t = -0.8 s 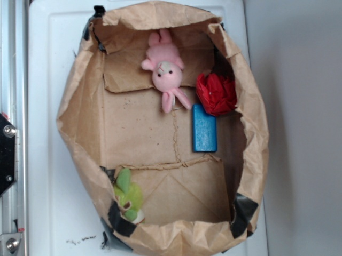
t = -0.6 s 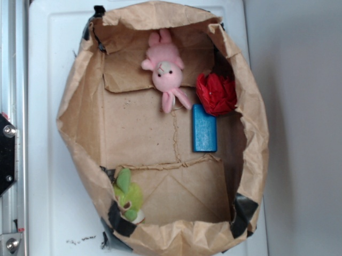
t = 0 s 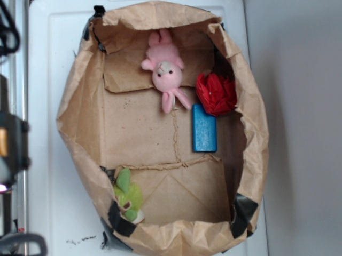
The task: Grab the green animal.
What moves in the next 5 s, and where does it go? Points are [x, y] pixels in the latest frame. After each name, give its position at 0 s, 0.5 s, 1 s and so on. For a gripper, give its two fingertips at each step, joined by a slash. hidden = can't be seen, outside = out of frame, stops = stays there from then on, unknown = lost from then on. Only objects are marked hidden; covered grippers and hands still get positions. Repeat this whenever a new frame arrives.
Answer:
green plush animal: [127, 196] [127, 196] [127, 196] [127, 196] [126, 197] [126, 199] [127, 207] [127, 209] [125, 208] stops
black robot gripper: outside [70, 219]/[83, 161] [142, 179]/[163, 128] [155, 171]/[180, 123] [128, 184]/[154, 138] [109, 196]/[138, 152] [121, 203]/[160, 167] [122, 205]/[165, 175] [110, 212]/[150, 183] [104, 216]/[142, 188] [108, 215]/[138, 193]

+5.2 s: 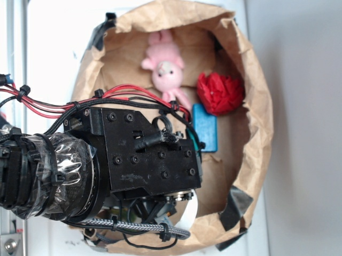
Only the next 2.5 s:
green plush animal: [124, 206] hidden hidden [141, 192] [139, 154] [137, 115]
black robot gripper: [111, 214]/[136, 195] [109, 212]/[126, 197] [116, 216]/[134, 201] [129, 198]/[147, 181] [127, 161]/[146, 143] [124, 125]/[144, 105]

